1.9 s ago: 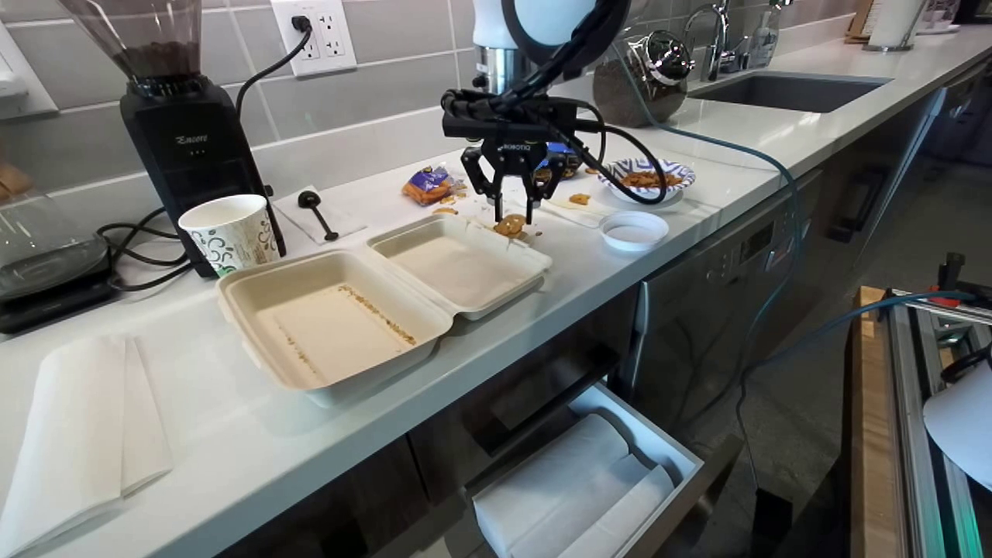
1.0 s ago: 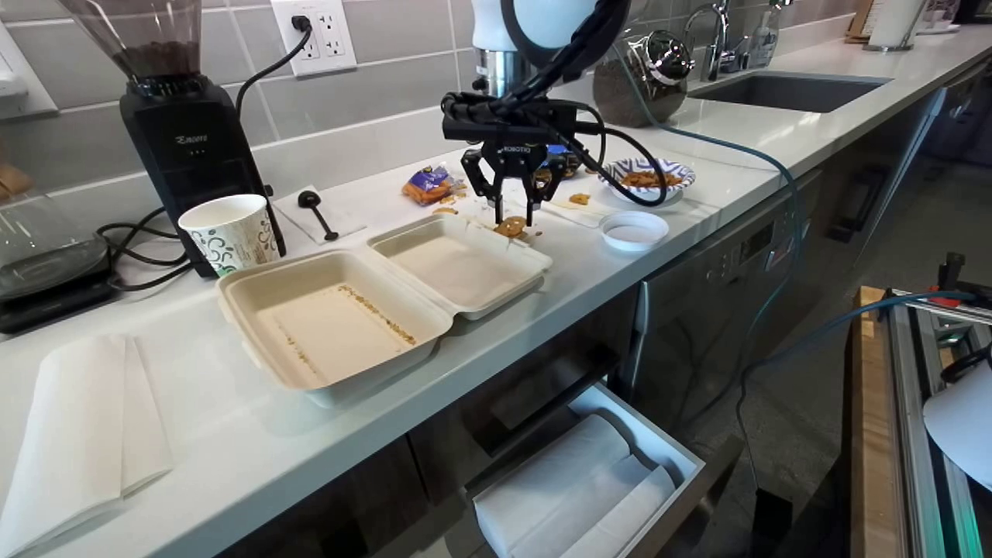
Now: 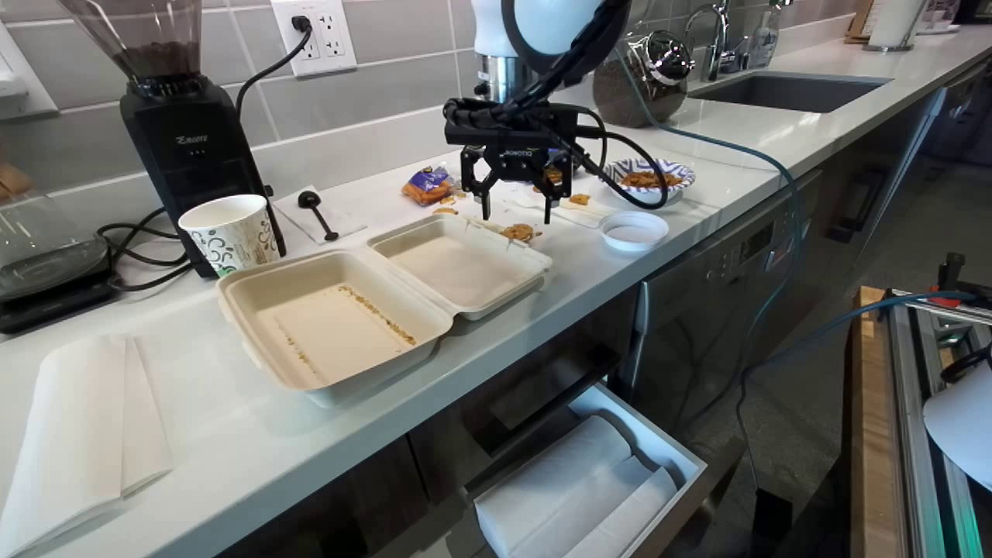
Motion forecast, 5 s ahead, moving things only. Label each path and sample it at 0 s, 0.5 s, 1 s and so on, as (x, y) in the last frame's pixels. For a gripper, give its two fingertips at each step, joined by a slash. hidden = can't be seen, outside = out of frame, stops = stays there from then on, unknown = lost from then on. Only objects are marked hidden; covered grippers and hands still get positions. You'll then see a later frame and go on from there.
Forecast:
gripper: (544, 220)/(490, 217) (545, 205)/(486, 204) (540, 184)/(483, 192) (533, 184)/(486, 202) (520, 188)/(479, 208) (513, 191)/(475, 212) (512, 194)/(477, 214) (510, 203)/(480, 220) (509, 208)/(483, 224) (505, 213)/(483, 228) (503, 217)/(485, 229)

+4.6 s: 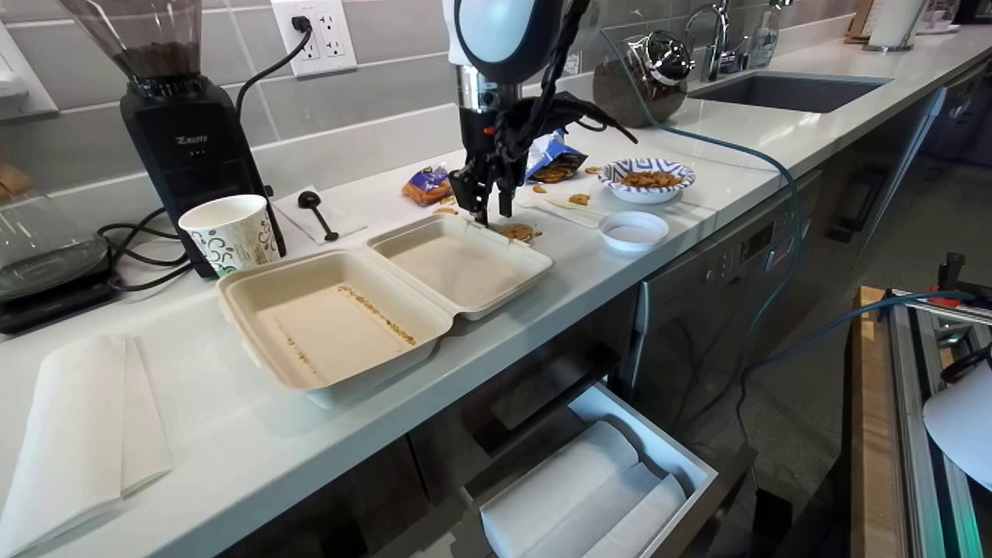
cream plastic spoon: (501, 229) (501, 229) (501, 229) (501, 229) (502, 229) (503, 229) (503, 228) (504, 227) (503, 215) (503, 204) (498, 197)
round brown cracker: (518, 233) (518, 233) (518, 233) (518, 233) (518, 233) (519, 232) (520, 230) (521, 229) (521, 218) (521, 207) (516, 200)
gripper: (505, 215)/(483, 228) (503, 217)/(485, 229) (502, 219)/(486, 229) (499, 221)/(488, 228) (498, 222)/(488, 228) (496, 223)/(489, 228) (495, 224)/(490, 227) (495, 223)/(490, 227) (498, 218)/(493, 221) (502, 206)/(497, 210) (495, 191)/(488, 194)

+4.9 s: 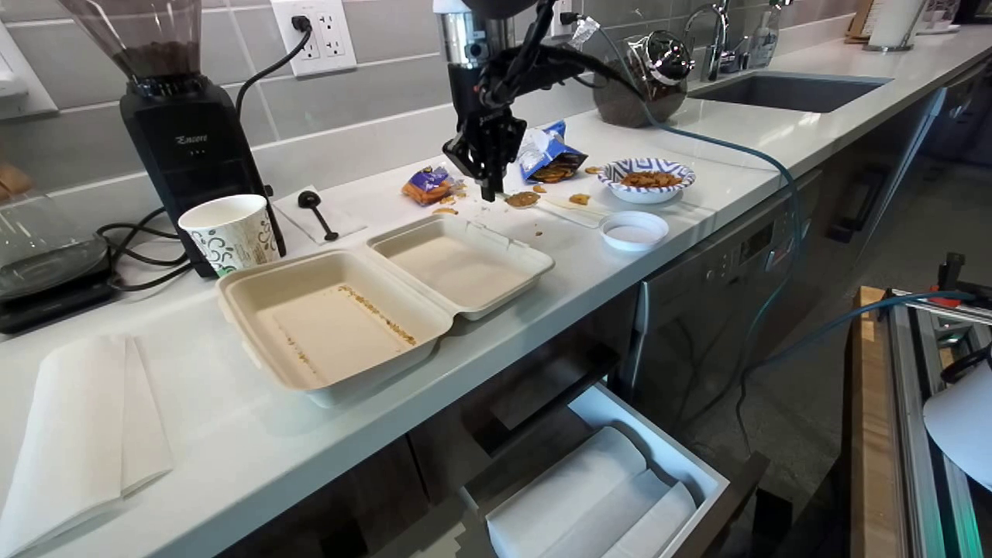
cream plastic spoon: (502, 195) (485, 200) (468, 205) (448, 212) (415, 220) (364, 223) (302, 221) (255, 213) (228, 197) (224, 178) (276, 172)
round brown cracker: (521, 198) (505, 204) (488, 209) (469, 218) (440, 228) (390, 232) (332, 236) (288, 232) (326, 270) (405, 333) (405, 333)
gripper: (496, 195)/(490, 198) (490, 189)/(484, 193) (469, 200)/(461, 203) (442, 209)/(433, 212) (414, 220)/(404, 224) (357, 216)/(346, 219) (294, 221)/(281, 224) (242, 210)/(228, 211) (215, 194)/(200, 193) (211, 177)/(196, 175) (226, 170)/(213, 168)

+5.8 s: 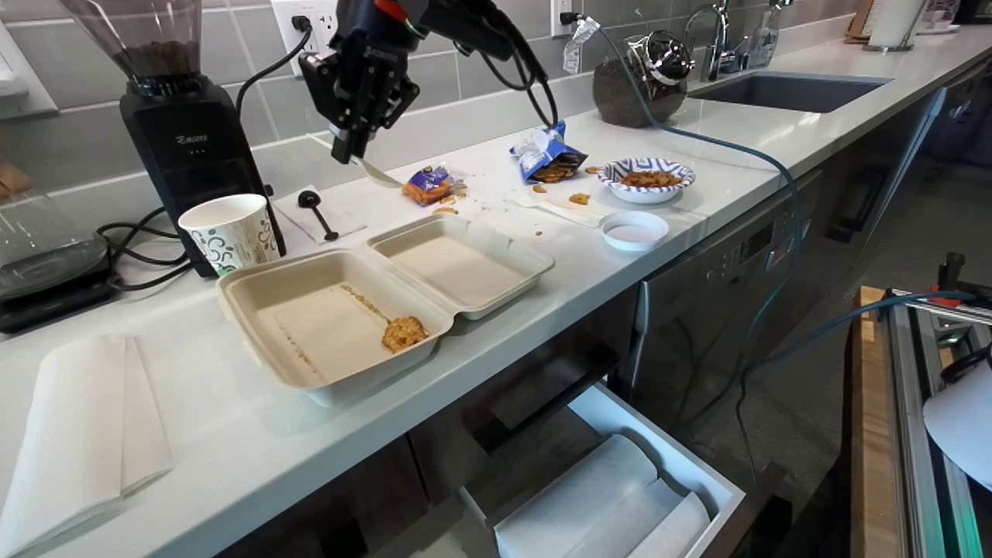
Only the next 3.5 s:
cream plastic spoon: (358, 161) (431, 162) (490, 167) (509, 187) (513, 209) (514, 218) stops
gripper: (355, 161)/(345, 161) (443, 162)/(436, 165) (483, 165)/(477, 168) (504, 188)/(499, 191) (506, 208)/(501, 211) (510, 209)/(500, 216) (518, 195)/(487, 214) (509, 162)/(470, 181)

